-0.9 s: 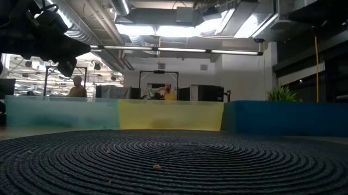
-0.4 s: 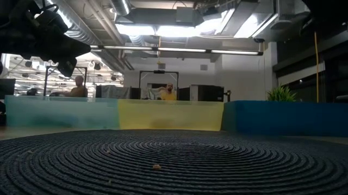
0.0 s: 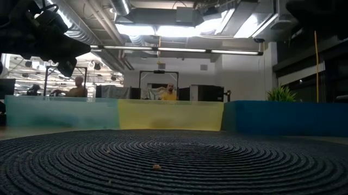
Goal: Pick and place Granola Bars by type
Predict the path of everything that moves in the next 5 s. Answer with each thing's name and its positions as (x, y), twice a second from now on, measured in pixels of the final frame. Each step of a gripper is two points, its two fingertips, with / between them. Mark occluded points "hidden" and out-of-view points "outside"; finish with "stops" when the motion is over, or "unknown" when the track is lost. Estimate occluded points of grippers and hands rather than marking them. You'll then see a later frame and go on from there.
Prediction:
robot's right gripper: (287, 3)/(287, 3) (290, 13)/(290, 13) (297, 47)/(297, 47) (283, 42)/(283, 43) (280, 46)/(280, 46) (278, 55)/(278, 55) stops

